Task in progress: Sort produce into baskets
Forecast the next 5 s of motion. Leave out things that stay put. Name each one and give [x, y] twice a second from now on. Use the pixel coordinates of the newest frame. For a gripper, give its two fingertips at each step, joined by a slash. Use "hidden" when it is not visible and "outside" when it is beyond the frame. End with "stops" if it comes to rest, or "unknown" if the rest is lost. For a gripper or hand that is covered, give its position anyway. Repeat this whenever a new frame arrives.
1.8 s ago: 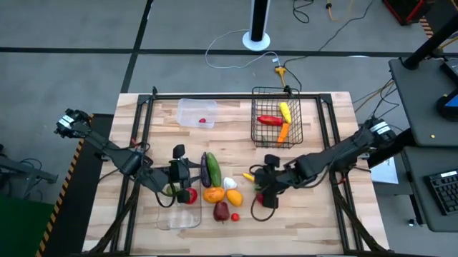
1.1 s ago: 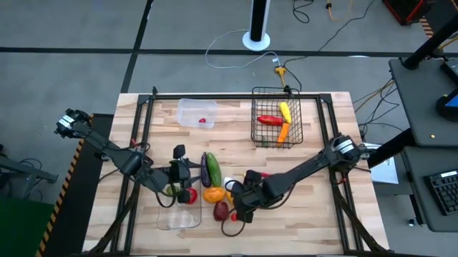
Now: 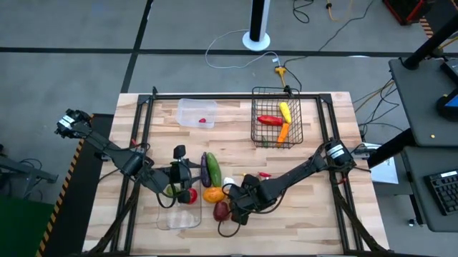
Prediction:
yellow-orange mango: hidden hidden [232, 188] [222, 192] [217, 192] [193, 199] [176, 205] [174, 204] [173, 203] [172, 203] hidden
robot's left gripper: [206, 168]/[207, 174] [206, 171]/[207, 177] [210, 179]/[208, 191] [219, 185]/[217, 200] [218, 188]/[217, 199] [194, 191]/[194, 200] [174, 202]/[176, 211] [176, 199]/[178, 208] [174, 196]/[177, 210] [177, 197]/[179, 211] [185, 190]/[185, 205]
robot's right gripper: [235, 206]/[238, 194] [238, 204]/[241, 194] [236, 197]/[238, 185] [223, 199]/[223, 187] [224, 203]/[223, 189] [234, 193]/[234, 175] [232, 188]/[232, 170] [232, 187]/[232, 169] [233, 187]/[233, 169] [240, 190]/[241, 172] [258, 188]/[263, 174]

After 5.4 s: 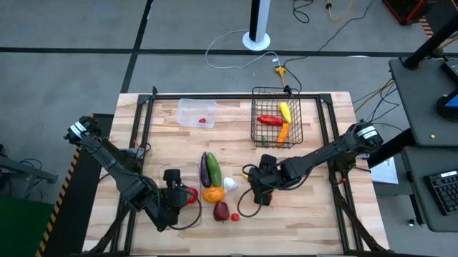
small yellow chili pepper: [249, 176] hidden hidden hidden [240, 175] [228, 172] [219, 169] [217, 168] [215, 167] hidden hidden
robot's left gripper: [187, 188]/[186, 202] [189, 181]/[188, 195] [189, 172]/[189, 186] [191, 173]/[191, 186] [195, 173]/[194, 186] [208, 164]/[206, 179] [213, 161]/[212, 176] [222, 166]/[222, 174] [221, 167]/[221, 168] [206, 124]/[206, 124] [193, 103]/[193, 104]
robot's right gripper: [253, 187]/[256, 173] [248, 183]/[250, 170] [248, 182]/[251, 171] [249, 180]/[250, 175] [247, 179]/[247, 178] [228, 168]/[228, 167] [218, 169]/[218, 168] [217, 168]/[217, 168] [219, 167]/[218, 161] [235, 149]/[237, 140] [238, 149]/[239, 140]

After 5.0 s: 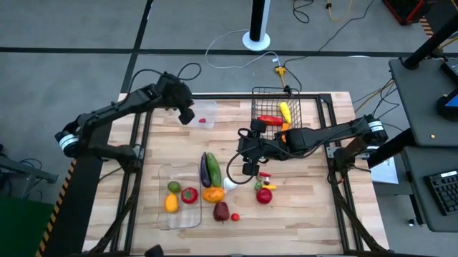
robot's left gripper: [193, 103]/[193, 104] [190, 104]/[191, 106] [187, 106]/[190, 110] [199, 139]/[199, 145] [202, 166]/[202, 173] [207, 169]/[207, 175] [205, 166]/[206, 173] [204, 165]/[204, 172] stops
robot's right gripper: [238, 149]/[239, 140] [238, 150]/[240, 140] [239, 150]/[242, 140] [242, 169]/[246, 160] [245, 183]/[245, 173] [234, 190]/[233, 181] [230, 195]/[230, 180] [228, 191]/[229, 177] [229, 188]/[229, 180] [236, 174]/[237, 164] [268, 121]/[274, 116]

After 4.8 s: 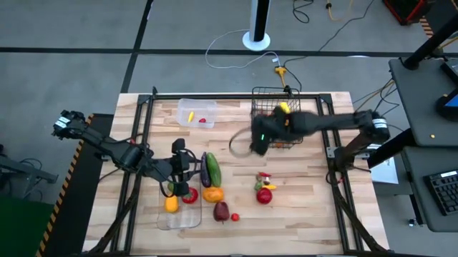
robot's right gripper: [256, 134]/[262, 126] [270, 125]/[276, 121] [268, 126]/[277, 120] [256, 129]/[266, 122] [255, 172]/[262, 162] [268, 198]/[270, 183] [268, 202]/[269, 185] [266, 204]/[267, 187] [264, 206]/[266, 190] stops

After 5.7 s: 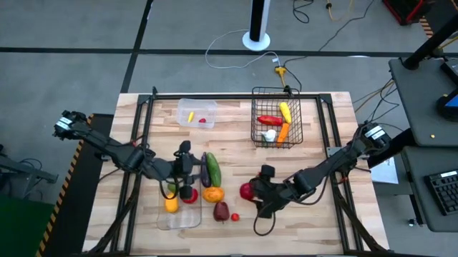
red pomegranate: [248, 191] [234, 184] [235, 181] [235, 182] [235, 182] [233, 182] [213, 184] [185, 195] [180, 205] [185, 208] [187, 209]
robot's left gripper: [210, 166]/[210, 173] [213, 179]/[211, 186] [223, 176]/[221, 193] [229, 170]/[228, 191] [236, 175]/[235, 195] [235, 175]/[235, 191] [220, 177]/[219, 193] [180, 192]/[180, 208] [183, 199]/[183, 214] stops
robot's right gripper: [248, 199]/[250, 184] [235, 191]/[237, 174] [237, 190]/[237, 173] [237, 190]/[237, 173] [237, 191]/[237, 173] [237, 191]/[237, 171] [242, 185]/[243, 166] stops

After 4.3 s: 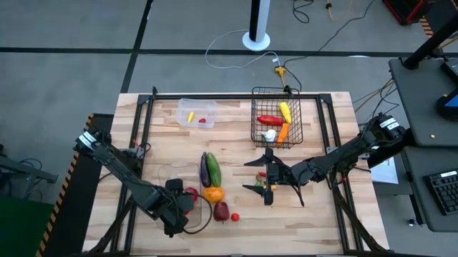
small green pepper: [258, 186] [258, 186] [258, 186] [258, 186] [258, 186] hidden hidden hidden hidden [233, 186] [223, 186]
robot's left gripper: [183, 200]/[183, 214] [184, 198]/[184, 215] [184, 198]/[184, 215] [191, 182]/[191, 200] [192, 167]/[193, 184] [195, 169]/[196, 188] [195, 167]/[198, 185] [195, 166]/[198, 184] [195, 166]/[198, 185] [201, 175]/[202, 194] [214, 180]/[215, 199]
robot's right gripper: [242, 184]/[243, 165] [243, 185]/[244, 166] [243, 185]/[244, 166] [244, 183]/[247, 166] [263, 191]/[265, 174] [261, 196]/[258, 180] [259, 192]/[256, 180] [258, 189]/[256, 183] [256, 189]/[255, 185] [241, 188]/[240, 184] [223, 189]/[222, 184]

